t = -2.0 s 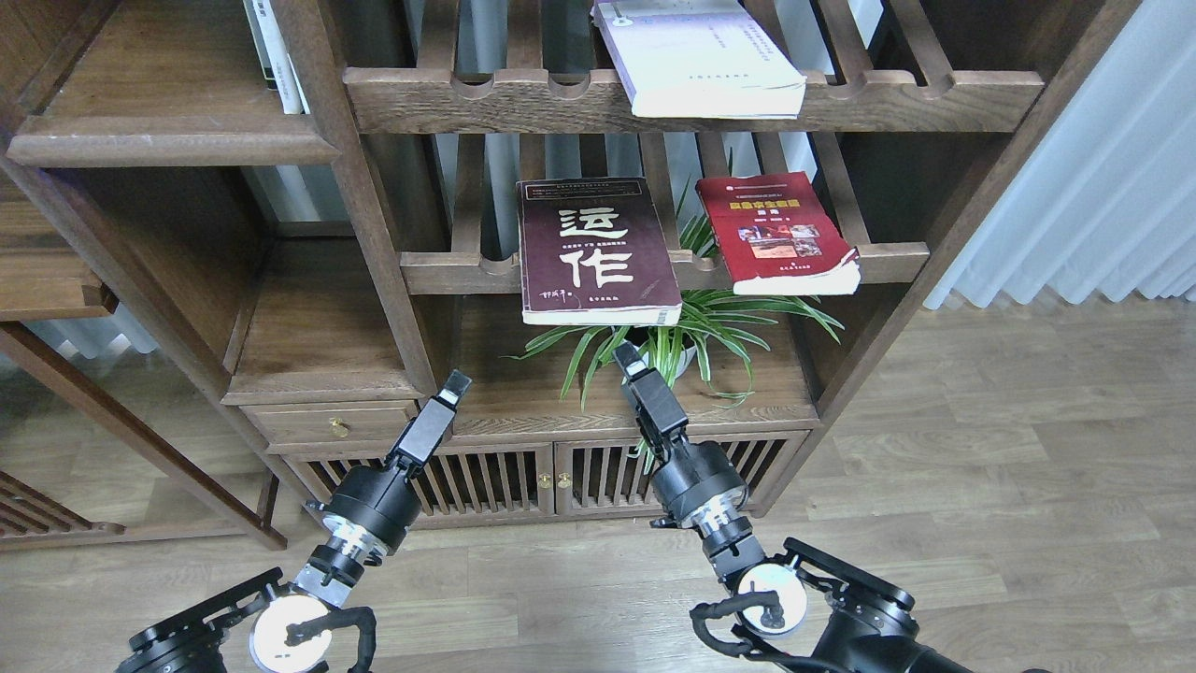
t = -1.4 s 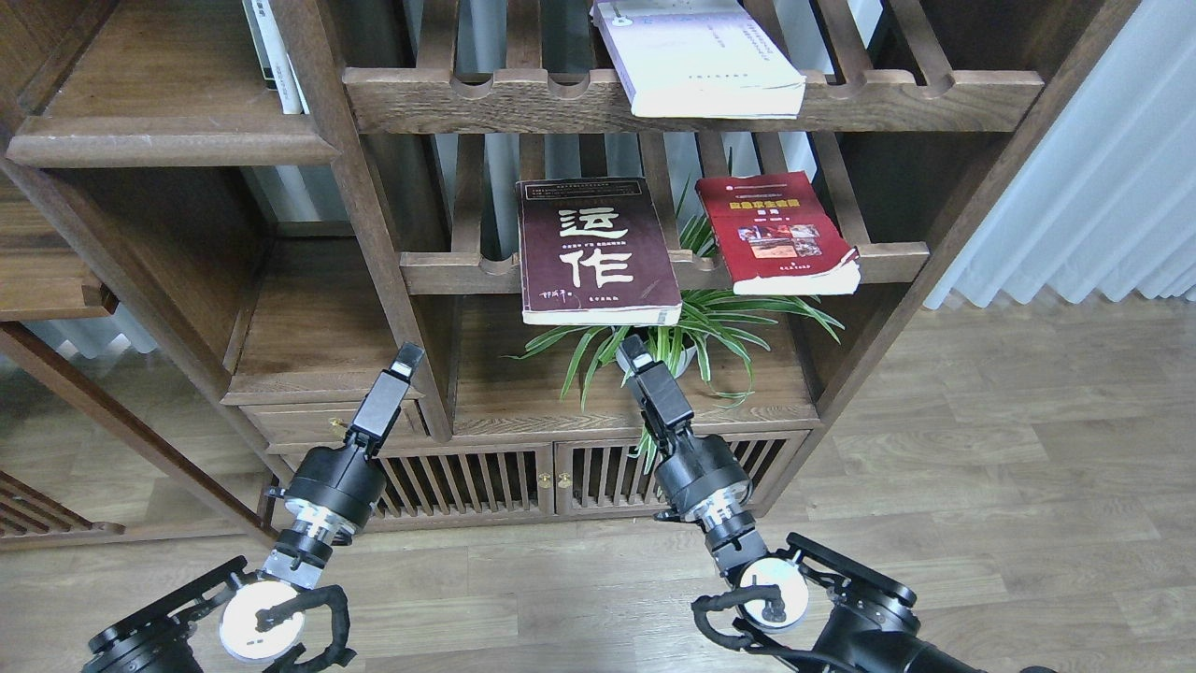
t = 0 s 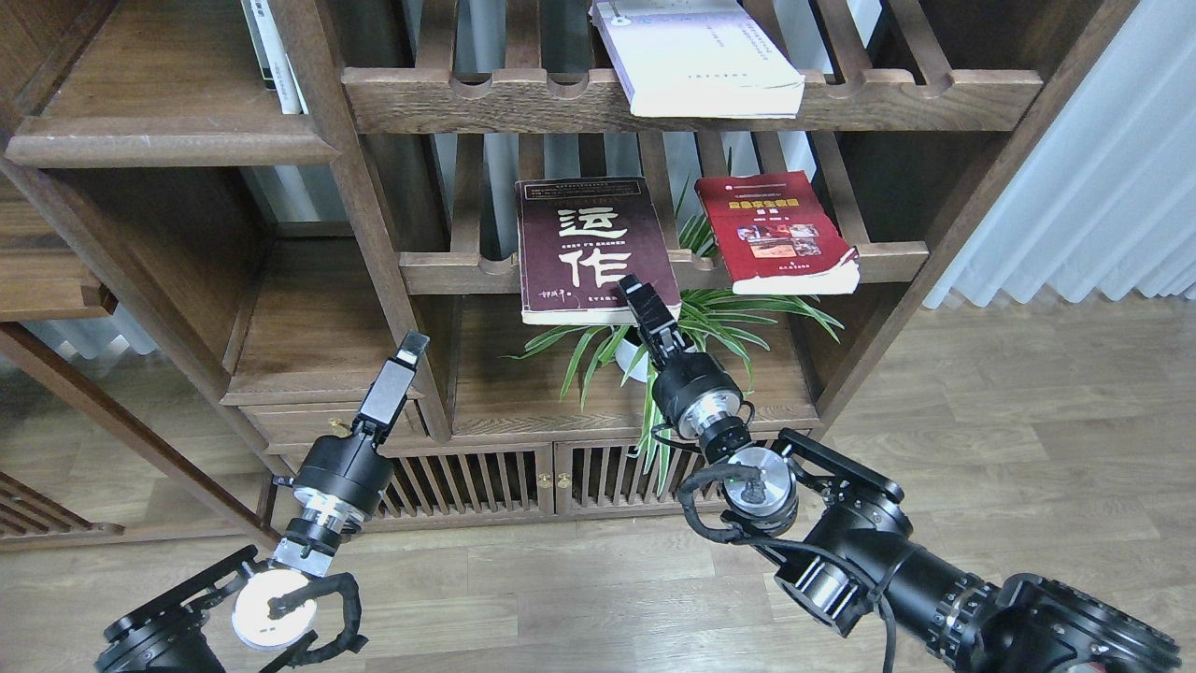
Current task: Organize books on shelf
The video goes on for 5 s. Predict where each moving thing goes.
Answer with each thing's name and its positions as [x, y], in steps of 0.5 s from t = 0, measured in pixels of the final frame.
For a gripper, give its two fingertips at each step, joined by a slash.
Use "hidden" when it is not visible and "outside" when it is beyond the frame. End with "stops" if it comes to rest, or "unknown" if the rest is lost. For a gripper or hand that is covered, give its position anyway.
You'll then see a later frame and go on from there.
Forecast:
maroon book: [596, 250] [596, 250] [602, 250] [603, 285] [580, 347] [560, 390] [547, 399] [510, 425] [495, 443] stops
robot's left gripper: [381, 333]/[457, 372] [384, 337]/[459, 376] [382, 341]/[456, 379] [384, 344]/[456, 382] [448, 351]/[508, 402] [439, 386]/[494, 443] [427, 429]/[483, 481] [425, 415]/[479, 461] [455, 427]/[481, 452] [470, 428]/[474, 432] [467, 433]/[470, 436]
robot's right gripper: [669, 287]/[612, 320] [654, 284]/[626, 300] [651, 293]/[648, 294] [661, 341]/[658, 341] [636, 395]/[633, 396] [613, 429]/[610, 431] [599, 425]/[596, 426] [559, 454]/[556, 456] [542, 456]/[539, 458] [547, 455]/[544, 457] [556, 453]/[552, 456]

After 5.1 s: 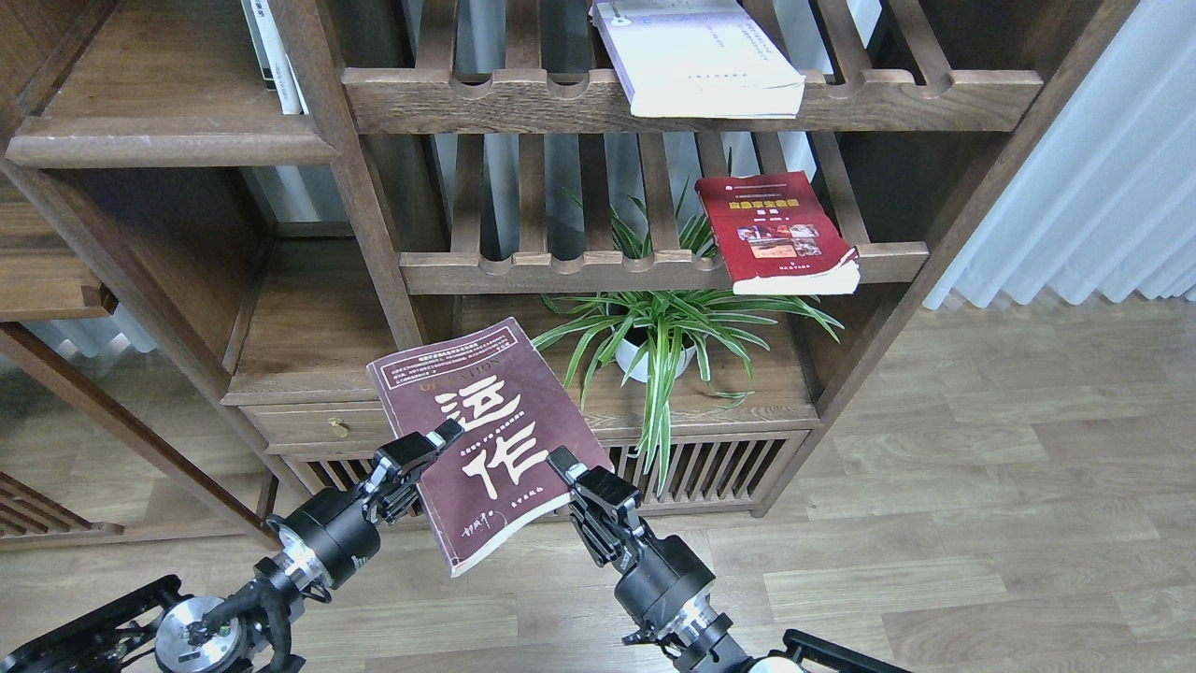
maroon book: [488, 439] [488, 441] [480, 447] [469, 454] [430, 456] [385, 442] [338, 380] [278, 286] [167, 214] [65, 93] [37, 0]
robot's left gripper: [466, 436]/[468, 438] [464, 438]/[466, 441] [460, 441]/[463, 443] [449, 447]/[450, 448] [400, 462]/[401, 462] [374, 437]/[374, 437] [320, 346]/[320, 346] [262, 264]/[262, 264] [128, 197]/[128, 198] outside outside
robot's right gripper: [559, 452]/[556, 455] [575, 446]/[562, 454] [592, 435]/[533, 476] [670, 419]/[604, 453] [686, 402]/[619, 430] [683, 398]/[616, 427] [681, 393]/[614, 422] [679, 373]/[611, 404] [680, 370]/[612, 402] [672, 372]/[604, 404] [666, 372]/[598, 405]

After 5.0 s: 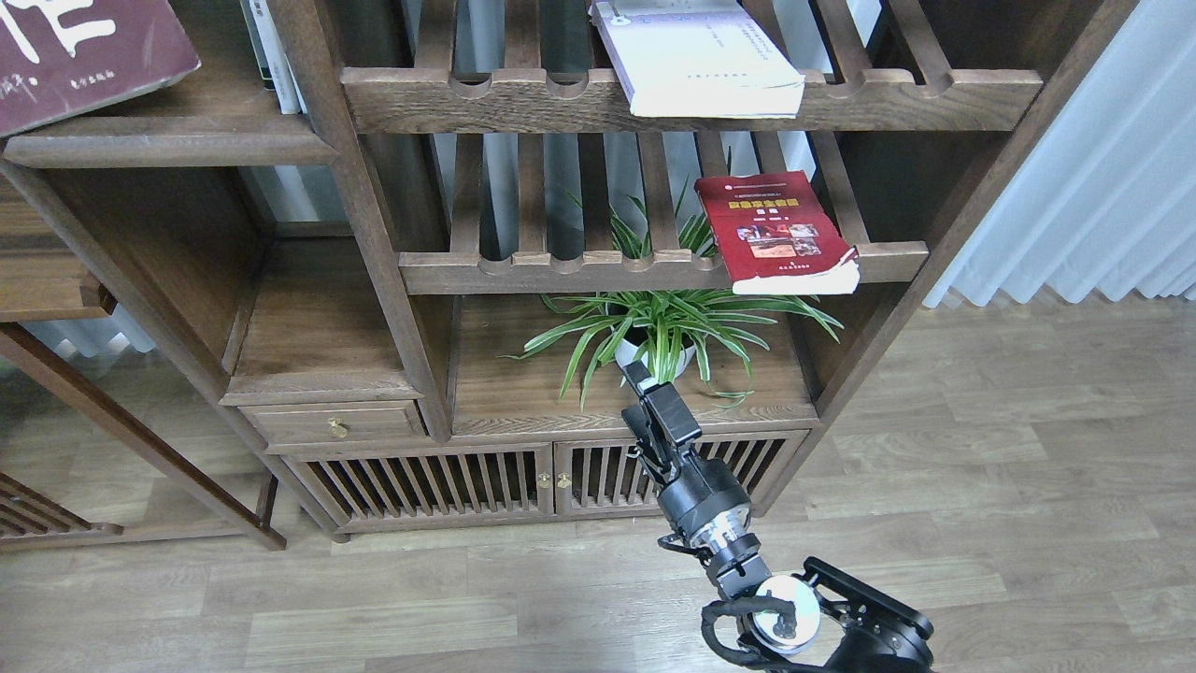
maroon book: [37, 0] [28, 0] [36, 0] [28, 0] hidden [42, 0] [95, 0] [134, 0] [170, 0] [187, 0] [191, 7]
robot's right gripper: [666, 372]/[598, 404] [667, 378]/[599, 411] [668, 382]/[599, 415] [667, 381]/[599, 414] [669, 388]/[601, 420] [671, 406]/[603, 439] [675, 421]/[608, 453] stops

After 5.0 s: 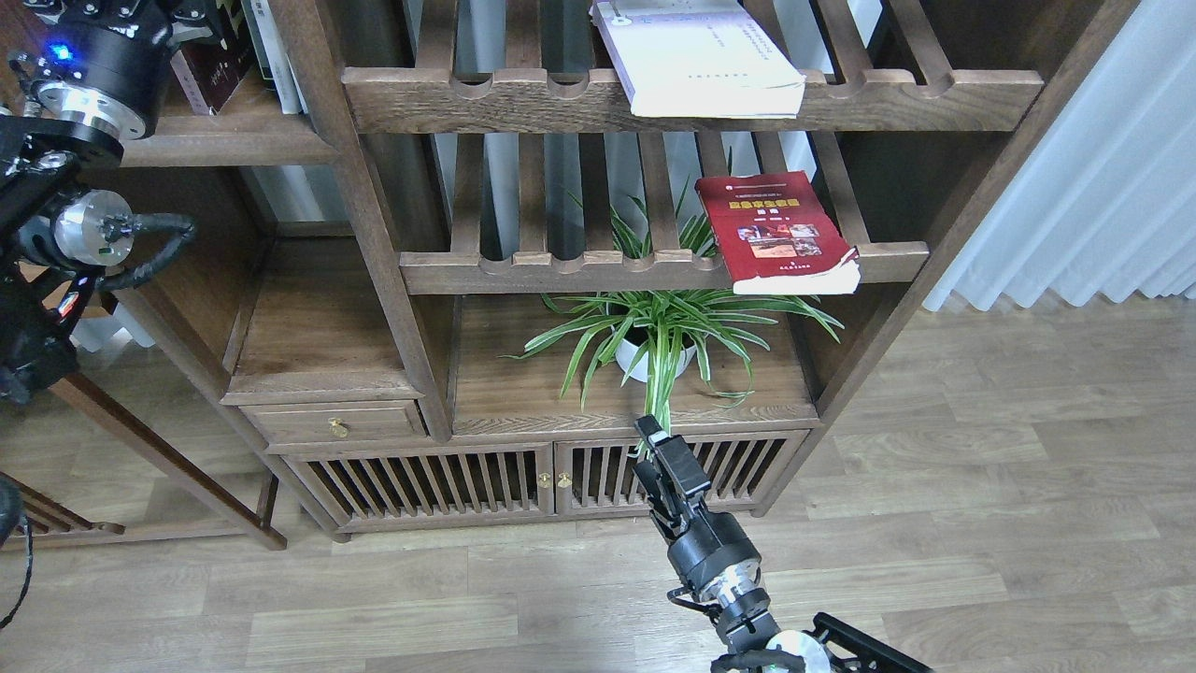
maroon book: [191, 7] [192, 7] [203, 9] [217, 11] stops
robot's left gripper: outside outside outside outside outside outside outside [151, 157]/[254, 191] [296, 275]/[377, 306] [396, 323]/[471, 356] [414, 335]/[492, 373]
robot's right gripper: [677, 427]/[610, 458] [677, 433]/[610, 464] [681, 447]/[614, 477] [681, 449]/[615, 480] [683, 456]/[616, 487] [682, 458]/[615, 488] [677, 444]/[610, 476] [676, 432]/[608, 463] [729, 380]/[659, 401] [807, 305]/[732, 313] [820, 270]/[745, 277]

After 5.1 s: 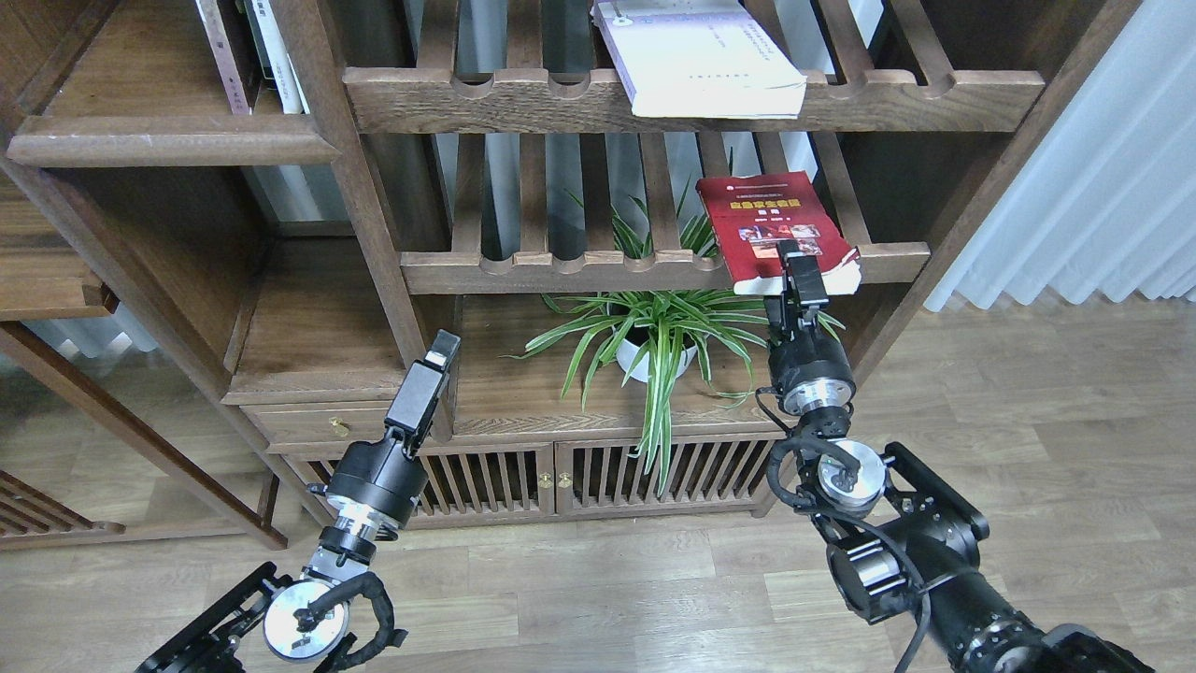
red book: [777, 234] [777, 234] [777, 234] [777, 234] [764, 212] [744, 195] [677, 240] [587, 327] [550, 368] [547, 375] [546, 377]
robot's left gripper: [416, 334]/[494, 372] [424, 326]/[502, 366] [424, 324]/[502, 364] [425, 321]/[503, 361] [425, 321]/[503, 361] [436, 310]/[513, 353] [497, 316]/[560, 376] [488, 309]/[552, 367] [498, 337]/[556, 391] [514, 345]/[550, 379] [543, 364]/[546, 367]
robot's right gripper: [818, 271]/[744, 279] [823, 267]/[755, 275] [817, 272]/[756, 278] [810, 261]/[763, 265] [806, 253]/[804, 253] [770, 216]/[768, 216] [704, 275]/[702, 276] [637, 341]/[635, 342] [604, 380]/[602, 381] stops

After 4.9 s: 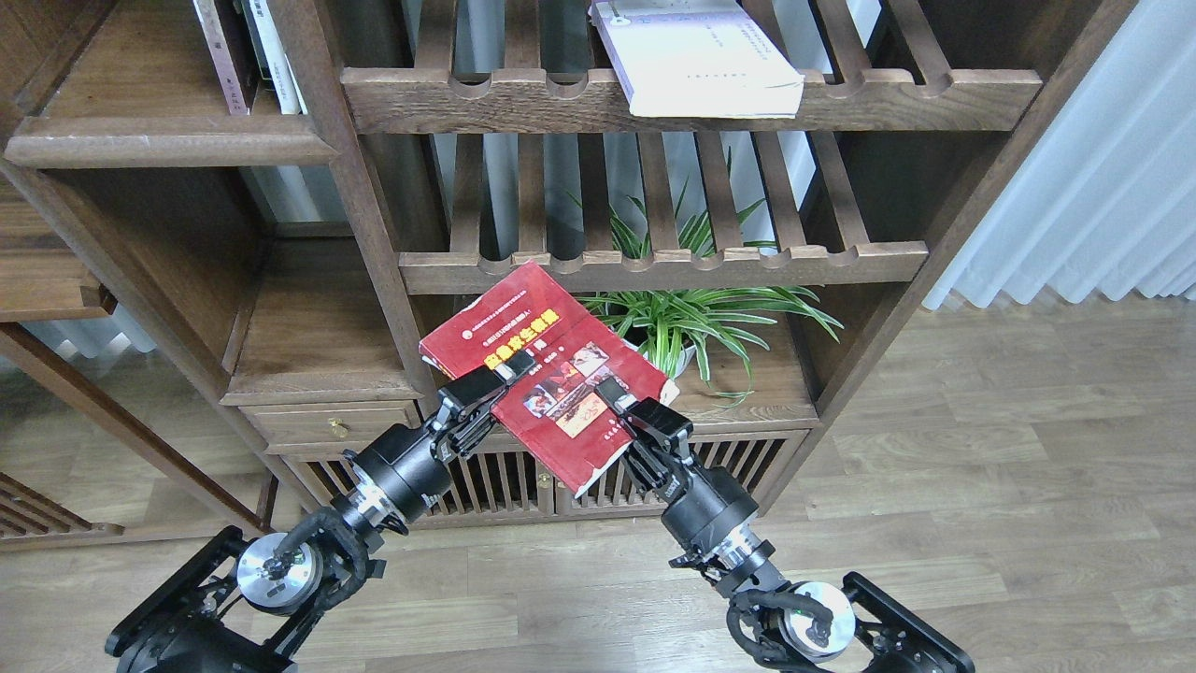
red book: [546, 378] [549, 374] [549, 373] [528, 355] [477, 334] [385, 263] [280, 242] [208, 215] [118, 163] [34, 92] [34, 56]
robot's left gripper: [540, 364]/[543, 367] [545, 365]/[548, 368] [545, 367]/[549, 370] [568, 361]/[571, 365] [480, 342]/[482, 346] [383, 247]/[385, 253] [282, 229]/[284, 236] [199, 188]/[201, 196] [91, 134]/[96, 145] outside outside
robot's right gripper: [602, 388]/[600, 389] [620, 377]/[585, 399] [642, 363]/[575, 405] [739, 336]/[670, 356] [745, 352]/[678, 371] [742, 345]/[675, 365] [743, 341]/[677, 361] stops

